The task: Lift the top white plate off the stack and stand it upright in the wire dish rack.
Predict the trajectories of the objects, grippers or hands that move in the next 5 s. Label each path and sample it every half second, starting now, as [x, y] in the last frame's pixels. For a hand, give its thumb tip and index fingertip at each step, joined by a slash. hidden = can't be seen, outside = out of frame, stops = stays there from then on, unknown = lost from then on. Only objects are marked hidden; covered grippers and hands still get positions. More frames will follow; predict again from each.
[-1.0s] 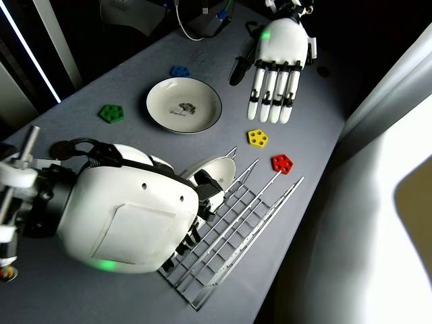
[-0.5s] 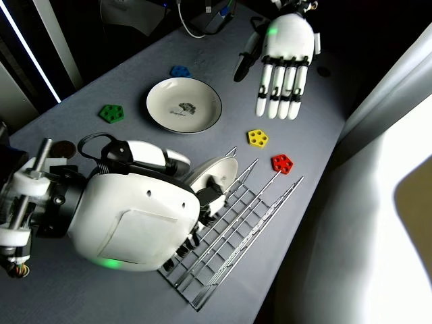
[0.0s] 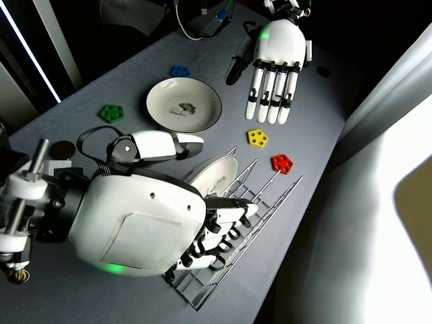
left robot hand: [201, 144]/[255, 209] [211, 126]/[270, 194] [217, 107]/[284, 177] [216, 86]/[295, 158] [212, 65]/[297, 131] [203, 42]/[288, 94] [194, 18]/[279, 56] [187, 8]/[272, 41] [191, 1]/[279, 16] outside [203, 7]/[320, 53]
right robot hand: [229, 83]/[249, 118] [228, 85]/[248, 119] [228, 86]/[246, 120] [227, 85]/[243, 118] [222, 86]/[236, 120] [213, 89]/[225, 125] [203, 92]/[214, 131] [207, 90]/[219, 129] [221, 91]/[239, 127] [226, 92]/[246, 127] [226, 93]/[246, 129]

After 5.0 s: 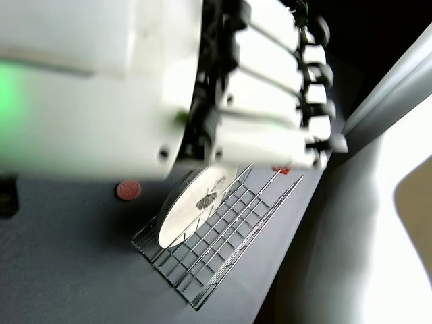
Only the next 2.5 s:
left robot hand: [203, 7]/[320, 53] [150, 89]/[256, 138] [129, 99]/[233, 149] [108, 109]/[209, 161] [95, 118]/[188, 169] [86, 128]/[170, 184]

